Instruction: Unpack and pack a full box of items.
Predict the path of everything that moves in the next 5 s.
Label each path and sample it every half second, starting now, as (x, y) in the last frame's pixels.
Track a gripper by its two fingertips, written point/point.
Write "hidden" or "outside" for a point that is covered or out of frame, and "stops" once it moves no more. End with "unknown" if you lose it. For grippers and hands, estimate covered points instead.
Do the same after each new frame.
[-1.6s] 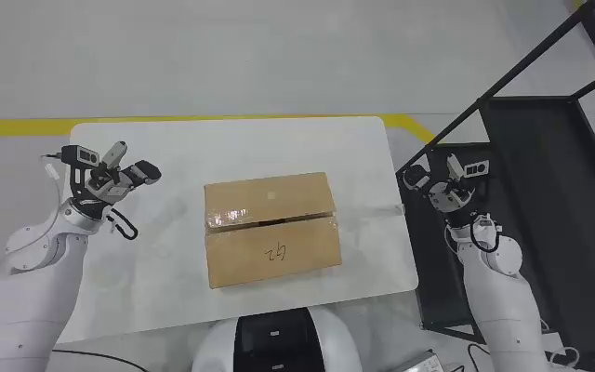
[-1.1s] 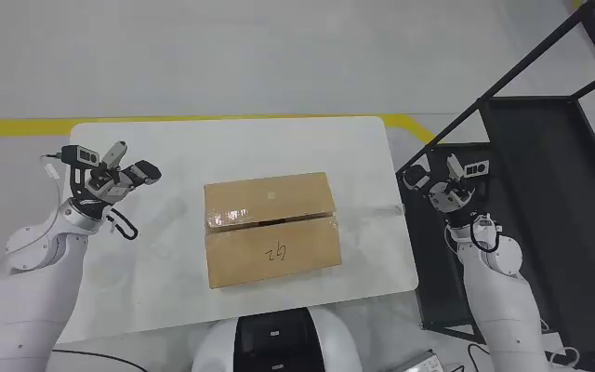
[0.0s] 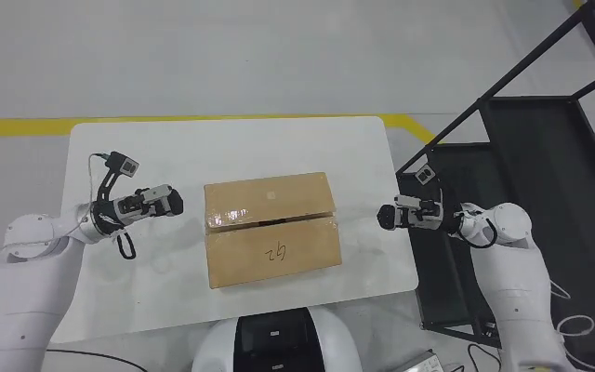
robot's left gripper: (186, 199)/(167, 188) (188, 201)/(163, 189) (198, 195)/(183, 185) (196, 195)/(179, 186) (212, 211)/(198, 203) (215, 210)/(193, 197) (213, 193)/(167, 172) (224, 156)/(184, 124) (221, 145)/(208, 116) (209, 142)/(172, 115) (176, 164)/(122, 141)
robot's right gripper: (399, 198)/(378, 217) (390, 198)/(373, 217) (368, 192)/(362, 207) (350, 221)/(350, 218) (344, 230)/(344, 225) (335, 241)/(334, 236) (335, 247)/(326, 244) (333, 300)/(323, 289) (326, 318)/(329, 302) (330, 303)/(319, 293) (288, 222)/(291, 241)

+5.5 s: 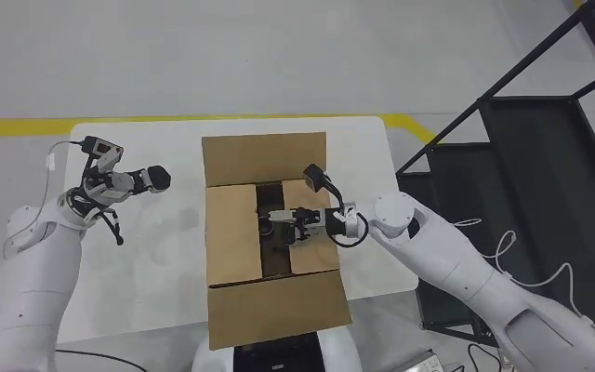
robot's left gripper: (170, 173)/(113, 150) (169, 170)/(111, 148) (143, 161)/(72, 145) (144, 153)/(60, 136) (165, 171)/(101, 148) (163, 172)/(117, 147) (179, 178)/(109, 158) (181, 201)/(169, 181) (195, 209)/(195, 190) (224, 204)/(213, 196) (270, 203)/(278, 195)
robot's right gripper: (270, 215)/(282, 235) (250, 217)/(269, 239) (219, 243)/(244, 255) (174, 267)/(197, 265) (165, 275)/(198, 267) (211, 267)/(227, 265) (222, 256)/(237, 257) (293, 219)/(293, 230) (300, 226)/(302, 236) (323, 221)/(318, 233) (340, 217)/(333, 233)

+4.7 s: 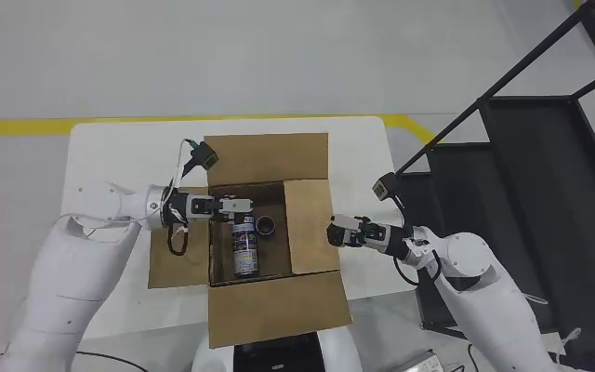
robot's left gripper: (250, 210)/(249, 205) (274, 204)/(289, 199) (287, 202)/(300, 196) (296, 202)/(309, 195) (323, 201)/(323, 198) (347, 215)/(348, 204) (309, 184)/(298, 183) (232, 174)/(211, 182) (173, 172)/(142, 179) (135, 180)/(101, 184) (157, 185)/(121, 190)
robot's right gripper: (334, 219)/(328, 232) (338, 222)/(332, 237) (338, 228)/(330, 243) (326, 234)/(323, 248) (326, 274)/(322, 273) (351, 251)/(352, 258) (361, 226)/(372, 249) (336, 229)/(353, 253) (327, 215)/(346, 233) (272, 238)/(306, 236) (247, 219)/(295, 213)

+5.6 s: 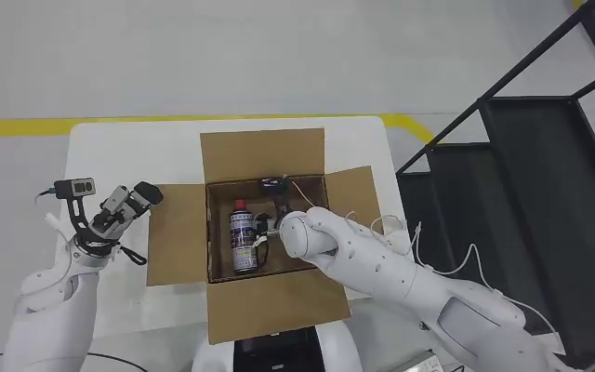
blue spray can with red cap: (243, 237) (239, 238) (237, 238) (238, 238) (238, 238) (237, 239) (235, 239) (233, 240) (252, 237) (278, 235) (274, 236)
metal pipe fitting: (263, 221) (263, 221) (263, 221) (263, 222) (263, 222) (266, 224) (271, 226) (276, 228) (341, 208) stops
robot's left gripper: (158, 185)/(122, 191) (158, 185)/(122, 191) (158, 185)/(122, 190) (158, 185)/(122, 191) (158, 185)/(122, 191) (158, 185)/(122, 191) (158, 185)/(122, 191) (158, 185)/(122, 191) (158, 185)/(122, 191) (141, 183)/(110, 187) (151, 217)/(140, 214)
robot's right gripper: (248, 225)/(286, 220) (246, 228)/(290, 222) (238, 228)/(285, 221) (242, 226)/(290, 220) (246, 227)/(294, 221) (250, 227)/(281, 222) (247, 233)/(265, 229) (267, 234)/(286, 226) (329, 212)/(346, 209) (335, 208)/(351, 207) (335, 208)/(351, 207)

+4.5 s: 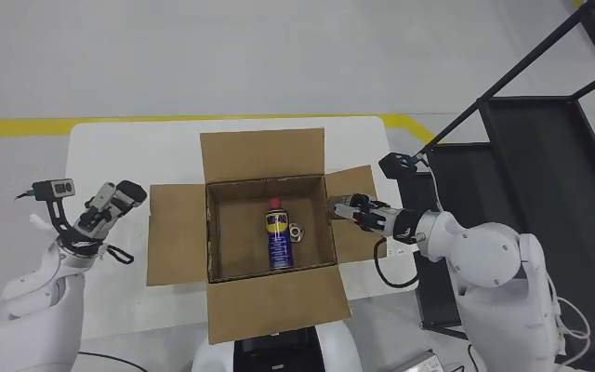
cardboard box: (270, 229) (270, 229) (271, 229) (268, 227) (243, 214) (234, 213) (230, 213) stops
blue spray can with red cap: (278, 235) (274, 236) (271, 236) (276, 234) (255, 224) (241, 222) (238, 222) (243, 222) stops
metal pipe fitting: (343, 206) (343, 206) (343, 206) (343, 206) (341, 206) (341, 206) (341, 206) (369, 197) (385, 211) (383, 197) (377, 185)
round metal flange: (294, 232) (294, 232) (296, 232) (293, 232) (271, 223) (265, 221) stops
robot's left gripper: (141, 183)/(110, 187) (151, 217)/(140, 214) (177, 214)/(173, 213) (176, 203)/(176, 203) (140, 182)/(139, 182) (127, 183)/(126, 183) (72, 175)/(37, 184) stops
robot's right gripper: (335, 208)/(351, 207) (335, 208)/(351, 207) (335, 208)/(351, 207) (335, 208)/(351, 207) (335, 208)/(351, 207) (335, 208)/(351, 207) (335, 208)/(351, 207) (352, 198)/(367, 199) (379, 209)/(396, 215) (375, 191)/(390, 199) (370, 180)/(383, 189)

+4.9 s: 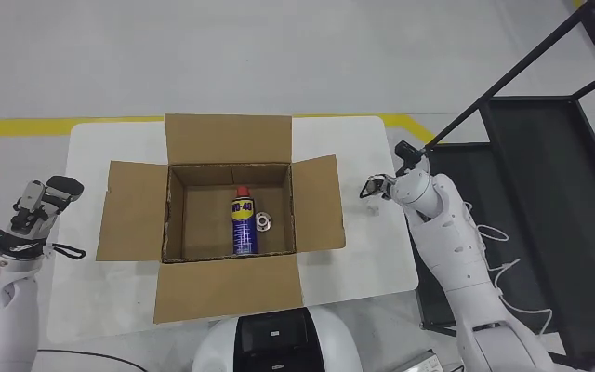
robot's right gripper: (369, 179)/(383, 188) (369, 180)/(382, 189) (365, 160)/(399, 186) (342, 141)/(387, 155) (239, 209)/(290, 187) (224, 215)/(274, 194) (227, 215)/(275, 192) (223, 217)/(270, 193) stops

